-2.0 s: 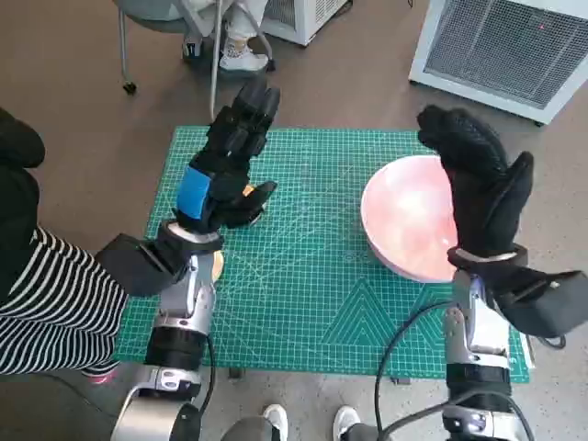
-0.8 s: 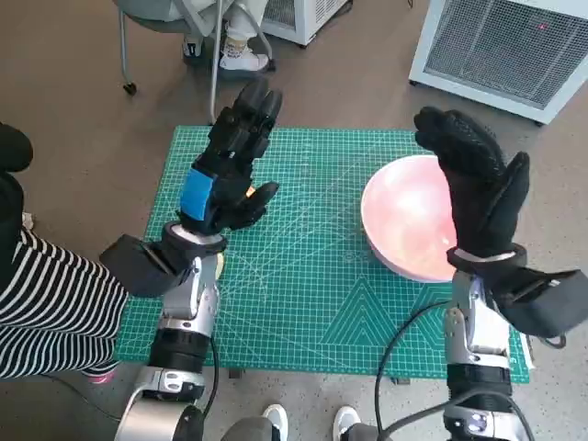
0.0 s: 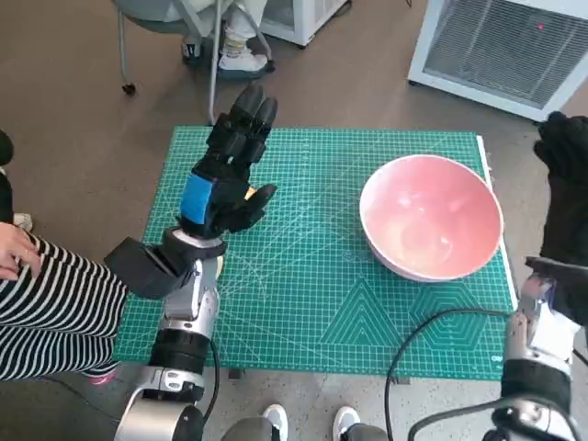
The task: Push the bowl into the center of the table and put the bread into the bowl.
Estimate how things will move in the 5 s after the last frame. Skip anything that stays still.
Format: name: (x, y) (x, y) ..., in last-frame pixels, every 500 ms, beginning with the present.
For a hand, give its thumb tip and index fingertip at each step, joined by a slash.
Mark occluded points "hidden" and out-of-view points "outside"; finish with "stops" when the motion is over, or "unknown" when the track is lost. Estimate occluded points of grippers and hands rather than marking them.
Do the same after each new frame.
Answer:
pink bowl: (432, 219) (432, 219) (432, 219) (408, 220) (378, 222) (348, 224) (342, 224) stops
hand on the left: (274, 187)/(256, 87) (272, 187)/(254, 88) (270, 187)/(252, 88) (266, 187)/(247, 89) (261, 188)/(242, 90) (256, 189)/(236, 91) (255, 190)/(234, 92) (260, 190)/(239, 92) (248, 187)/(236, 87) (225, 181)/(225, 81) (211, 182)/(223, 88)
hand on the right: (586, 161)/(552, 117) (571, 171)/(531, 142) (555, 182)/(510, 168) (526, 175)/(481, 165) (495, 163)/(450, 156) (464, 152)/(419, 146) (489, 138)/(439, 127) (523, 131)/(456, 105) (531, 143)/(444, 102) (524, 163)/(420, 114) (520, 176)/(407, 121)

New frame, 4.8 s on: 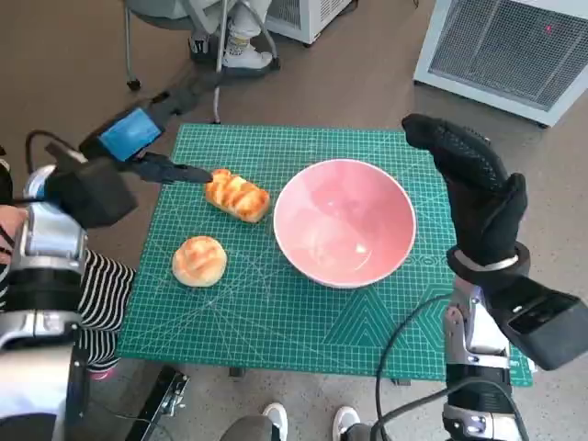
long bread roll: (235, 196) (235, 196) (235, 196) (235, 196) (235, 196) (235, 196) (234, 201) (232, 201) (239, 166) (277, 108) (315, 139)
hand on the left: (210, 177)/(219, 77) (211, 189)/(229, 105) (212, 202)/(238, 132) (213, 212)/(247, 157) (215, 215)/(252, 168) (216, 218)/(256, 180) (217, 220)/(257, 188) (217, 218)/(251, 188) (221, 184)/(251, 147) (250, 125)/(289, 83) (288, 150)/(334, 116)
hand on the right: (519, 175)/(406, 120) (521, 177)/(408, 122) (523, 179)/(409, 124) (525, 181)/(412, 126) (528, 185)/(416, 129) (531, 189)/(421, 132) (534, 193)/(424, 135) stops

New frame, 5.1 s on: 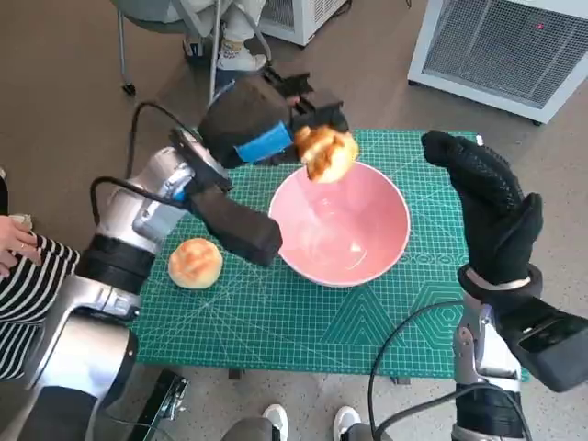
long bread roll: (322, 150) (345, 184) (348, 216) (362, 221) (334, 240) (339, 238) stops
hand on the left: (296, 160)/(342, 128) (316, 187)/(364, 162) (324, 224)/(373, 200) (306, 236)/(375, 181) (268, 231)/(337, 157) (211, 240)/(276, 161) (175, 254)/(236, 173) (176, 273)/(232, 197) (185, 287)/(236, 223) (188, 289)/(233, 237) (188, 289)/(226, 247)

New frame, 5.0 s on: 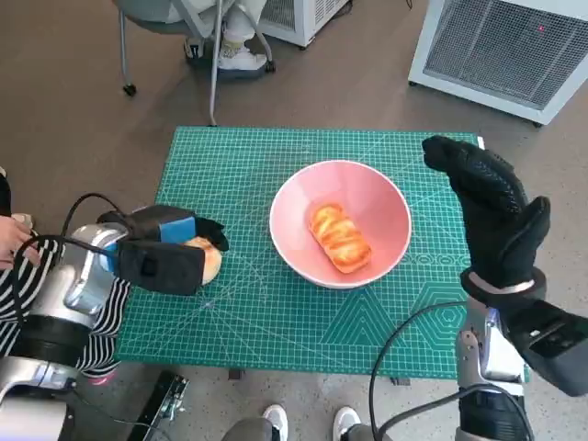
round bread bun: (195, 261) (197, 239) (213, 204) (265, 203) (317, 202) (311, 241) (306, 246) stops
hand on the left: (188, 289)/(226, 247) (182, 259)/(225, 230) (202, 226)/(243, 194) (254, 225)/(295, 195) (305, 223)/(348, 196) (296, 245)/(356, 200) (298, 247)/(364, 178) (312, 198)/(340, 75) (305, 175)/(300, 51) (287, 177)/(277, 63) (282, 181)/(275, 64)
hand on the right: (545, 198)/(425, 142) (543, 198)/(424, 141) (547, 197)/(428, 141) (548, 199)/(430, 143) (550, 202)/(432, 145) (553, 209)/(433, 150) (557, 207)/(436, 146) (568, 193)/(440, 132) (576, 157)/(439, 93) (567, 130)/(435, 75) (552, 118)/(430, 69)

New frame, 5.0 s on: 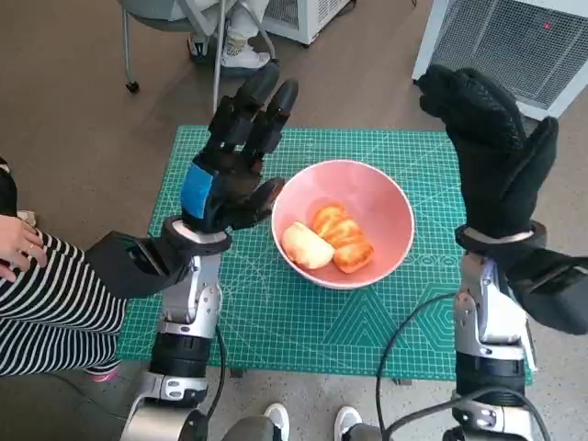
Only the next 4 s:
hand on the left: (282, 181)/(275, 64) (284, 186)/(271, 69) (282, 186)/(266, 70) (282, 183)/(265, 65) stops
hand on the right: (552, 118)/(430, 69) (539, 117)/(426, 71) (533, 117)/(424, 74) (529, 122)/(420, 79) (524, 127)/(416, 84) (523, 132)/(413, 88) (524, 134)/(413, 89) (522, 137)/(412, 92) (522, 141)/(413, 96)

